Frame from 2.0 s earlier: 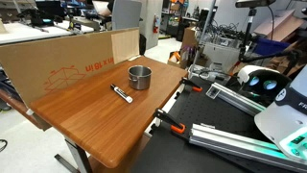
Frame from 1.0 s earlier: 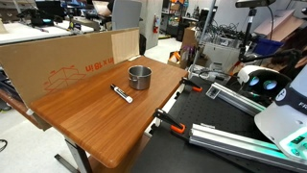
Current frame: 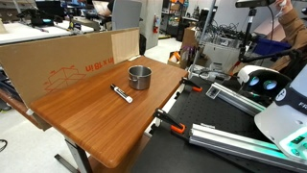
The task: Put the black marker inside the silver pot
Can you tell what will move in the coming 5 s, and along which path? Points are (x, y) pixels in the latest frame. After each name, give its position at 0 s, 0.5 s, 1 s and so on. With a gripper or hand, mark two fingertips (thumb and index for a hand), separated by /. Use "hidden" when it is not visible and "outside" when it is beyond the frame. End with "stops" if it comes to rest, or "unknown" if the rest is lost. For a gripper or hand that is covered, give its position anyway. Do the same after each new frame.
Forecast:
human hand: (280, 2)/(275, 2) (278, 7)/(273, 9) (280, 17)/(274, 20) (278, 27)/(272, 30) (280, 35)/(273, 38) (281, 43)/(275, 46) (284, 49)/(276, 51) (284, 53)/(277, 55) (283, 54)/(276, 56) (282, 54)/(275, 57) (281, 51)/(274, 53)
gripper: outside outside (176, 14)/(164, 10) (160, 39)/(146, 40) (148, 57)/(134, 64) (144, 74)/(130, 85) (137, 85)/(122, 98) (133, 93)/(117, 108) (131, 96)/(116, 108) (130, 100)/(124, 105) (127, 99)/(123, 102)

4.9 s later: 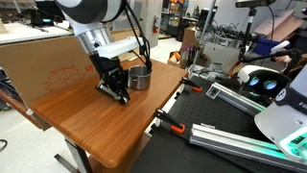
black and white marker: (118, 93) (112, 88) (107, 80) (125, 72) (141, 64) (146, 58) (148, 58) (143, 63) (142, 66) (142, 69) (143, 73)
human hand: (281, 54)/(274, 57) (282, 42)/(275, 44) (291, 32)/(284, 35) (289, 31)/(282, 34) (287, 32)/(280, 35) (284, 36)/(277, 39) (280, 45)/(273, 47) (276, 49)/(269, 52) (276, 50)/(269, 53) (277, 50)/(270, 54) (278, 53)/(272, 57)
gripper: (128, 99)/(124, 103) (121, 95)/(118, 98) (122, 88)/(119, 91) (150, 88)/(148, 90) (157, 74)/(155, 74) (161, 68)/(160, 67) (164, 67)/(163, 66) (160, 70)/(158, 67) (157, 69)/(155, 67) (154, 71)/(150, 69) (156, 75)/(153, 73)

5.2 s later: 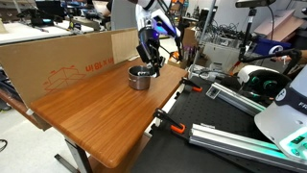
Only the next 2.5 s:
human hand: (279, 54)/(273, 58) (278, 52)/(271, 55) (277, 48)/(271, 51) (279, 39)/(273, 43) (276, 35)/(270, 40) outside
gripper: (158, 77)/(154, 75) (155, 75)/(151, 74) (156, 72)/(143, 66) (156, 65)/(141, 56) (156, 53)/(140, 44) (156, 54)/(141, 45)

